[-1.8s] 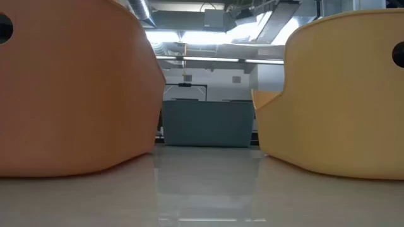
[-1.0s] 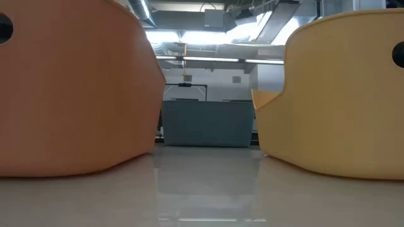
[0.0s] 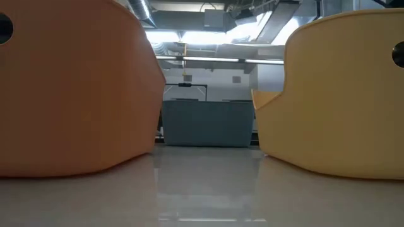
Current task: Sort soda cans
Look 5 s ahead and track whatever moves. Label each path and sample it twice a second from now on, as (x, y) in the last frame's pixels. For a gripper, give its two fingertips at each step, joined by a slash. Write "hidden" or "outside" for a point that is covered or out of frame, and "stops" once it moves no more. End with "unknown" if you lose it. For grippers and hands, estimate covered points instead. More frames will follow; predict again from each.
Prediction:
blue and white soda can: hidden hidden hidden hidden hidden hidden hidden hidden hidden (281, 84) (246, 85)
right gripper: outside outside outside outside (295, 80)/(309, 83) (294, 84)/(309, 86) (294, 95)/(308, 97) (294, 113)/(307, 116) (293, 117)/(304, 119) (279, 83)/(290, 86) (243, 76)/(255, 79)

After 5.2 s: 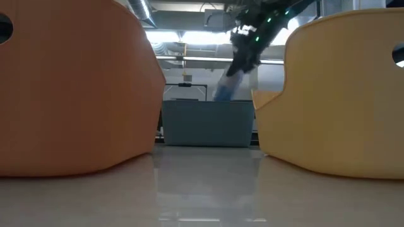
blue and white soda can: (229, 86) (237, 113) hidden hidden hidden hidden hidden hidden hidden hidden hidden
right gripper: (227, 76)/(238, 79) (231, 106)/(243, 108) (233, 112)/(245, 114) (232, 110)/(244, 113) (254, 76)/(264, 76) (292, 74)/(304, 76) (304, 100)/(317, 103) (302, 119)/(315, 121) (300, 131)/(312, 133) (300, 132)/(311, 135) (294, 114)/(306, 116)

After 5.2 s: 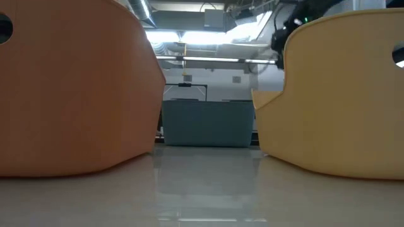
blue and white soda can: hidden hidden (230, 74) (243, 94) hidden hidden hidden hidden hidden hidden hidden
right gripper: (290, 101)/(302, 103) (258, 84)/(270, 86) (225, 66)/(237, 69) (235, 91)/(248, 91) (237, 107)/(249, 107) (238, 116)/(249, 117) (235, 101)/(246, 103) (228, 65)/(236, 69) (222, 51)/(229, 56) (223, 53)/(230, 57) (226, 55)/(233, 59)

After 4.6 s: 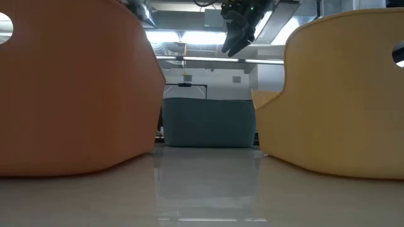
right gripper: (223, 53)/(230, 57) (227, 55)/(234, 59) (229, 65)/(235, 69) (229, 77)/(235, 81) (226, 75)/(232, 80) (225, 75)/(231, 80) (225, 74)/(230, 79) (225, 74)/(230, 79) (225, 74)/(229, 79) (225, 74)/(229, 79) (233, 73)/(237, 79)

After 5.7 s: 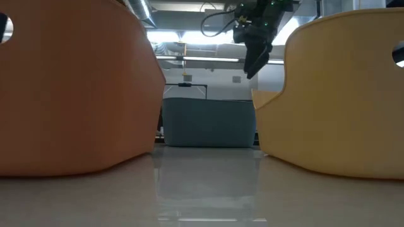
blue and white soda can: hidden (163, 67) (182, 76) hidden hidden hidden hidden hidden hidden hidden hidden
left gripper: outside (155, 67)/(167, 62) (176, 74)/(187, 71) (178, 99)/(189, 97) (181, 124)/(191, 122) (181, 124)/(191, 122) (181, 124)/(191, 122) (181, 125)/(195, 123) (180, 125)/(195, 123) (180, 123)/(195, 122) (179, 117)/(193, 116)
right gripper: (245, 73)/(249, 79) (248, 74)/(253, 81) (246, 74)/(251, 81) (244, 73)/(250, 81) (242, 73)/(248, 80) (241, 74)/(247, 81) (244, 83)/(249, 89) (240, 84)/(246, 90) stops

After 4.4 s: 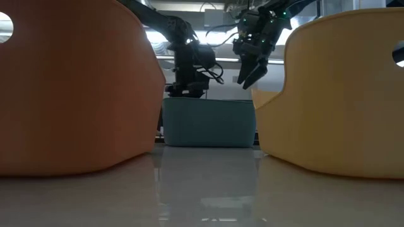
left gripper: (181, 125)/(196, 123) (177, 118)/(191, 117) (185, 114)/(198, 113) (186, 112)/(196, 112) (186, 107)/(193, 107) (179, 108)/(187, 107) (173, 108)/(181, 108) (167, 109)/(175, 108) (184, 105)/(193, 105) (183, 80)/(192, 75) (169, 40)/(177, 29)

